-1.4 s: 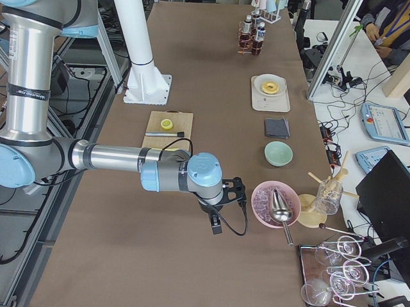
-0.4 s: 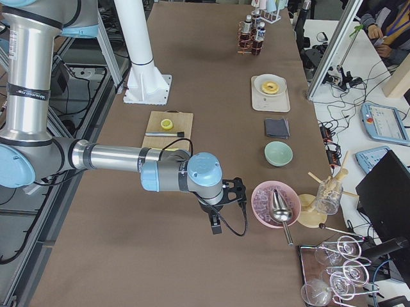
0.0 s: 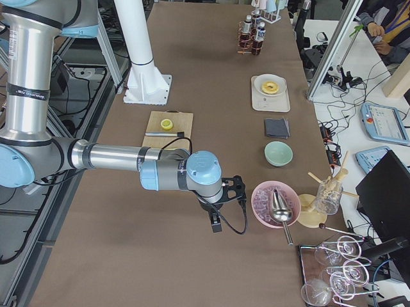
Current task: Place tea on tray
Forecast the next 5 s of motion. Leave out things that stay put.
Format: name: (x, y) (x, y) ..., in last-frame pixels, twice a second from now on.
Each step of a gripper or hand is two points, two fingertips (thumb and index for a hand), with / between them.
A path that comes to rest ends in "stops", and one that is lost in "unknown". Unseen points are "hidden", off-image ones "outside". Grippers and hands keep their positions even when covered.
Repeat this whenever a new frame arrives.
tea bottle with white cap: (245, 33) (245, 33) (245, 33) (245, 33) (245, 33) (245, 33) (245, 33) (245, 33) (246, 31) (247, 25) (247, 18)
robot's left gripper: outside outside outside outside (237, 3)/(236, 8) (245, 11)/(244, 17) (247, 16)/(246, 23) (247, 18)/(246, 23) (247, 20)/(247, 23) (251, 14)/(251, 16) (251, 6)/(250, 8)
robot's right gripper: (213, 203)/(218, 226) (215, 199)/(220, 222) (214, 195)/(220, 218) (211, 192)/(217, 215) (210, 190)/(215, 213) stops

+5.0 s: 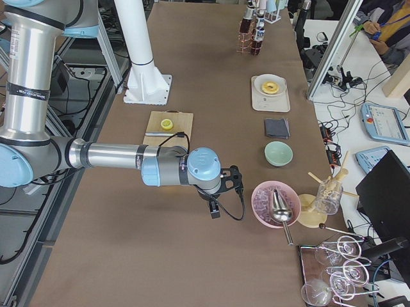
tea bottle with white cap: (247, 18) (241, 23) (236, 28) (231, 33) (225, 54) (222, 67) (221, 75) (220, 77) stops
hand on the left: (379, 27)/(378, 31) (379, 24)/(379, 27) (380, 21)/(380, 24) (380, 18)/(381, 21) stops
robot's left gripper: (251, 6)/(250, 8) outside outside/(240, 1) (234, 21)/(233, 23) (227, 42)/(226, 44) (225, 56)/(224, 59) (223, 63)/(223, 66) (223, 65)/(223, 68) (223, 64)/(222, 68) (222, 64)/(221, 68) (221, 58)/(220, 65)
robot's right gripper: (210, 189)/(215, 212) (209, 190)/(214, 213) (209, 190)/(214, 213) (209, 189)/(215, 212) (210, 188)/(215, 211) (210, 188)/(215, 211) (210, 188)/(215, 210) (210, 188)/(216, 210) (210, 188)/(216, 210) (210, 187)/(216, 209) (215, 169)/(220, 190)

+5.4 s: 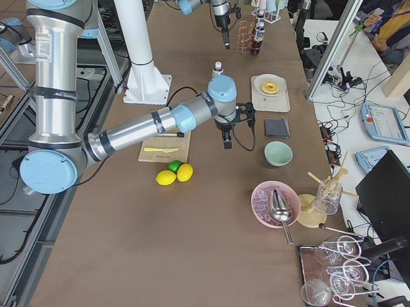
tea bottle with white cap: (218, 79) (218, 79) (218, 79) (218, 79) (218, 79) (219, 78) (220, 77) (231, 77) (251, 84) (270, 91) (270, 92)
robot's left gripper: (227, 45)/(227, 51) (235, 27)/(234, 33) (239, 17)/(236, 24) (239, 9)/(237, 16) (238, 5)/(235, 12) (237, 4)/(235, 11) (237, 4)/(235, 11) (237, 2)/(234, 9) outside/(233, 0) outside outside
robot's right gripper: (226, 128)/(228, 147) (228, 91)/(228, 107) (218, 67)/(216, 81) (216, 56)/(214, 69) (217, 60)/(215, 71) (217, 65)/(217, 70) (219, 63)/(219, 67) (230, 61)/(230, 65) (251, 66)/(251, 69) (271, 75)/(271, 79) (275, 77)/(275, 81)

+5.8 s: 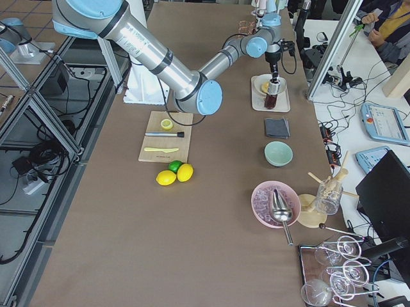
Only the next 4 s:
robot's right gripper: (274, 77)/(275, 81) (275, 70)/(276, 79) (267, 85)/(270, 98) (249, 138)/(257, 154) (230, 184)/(240, 204) (226, 192)/(235, 214) (229, 189)/(239, 211) stops

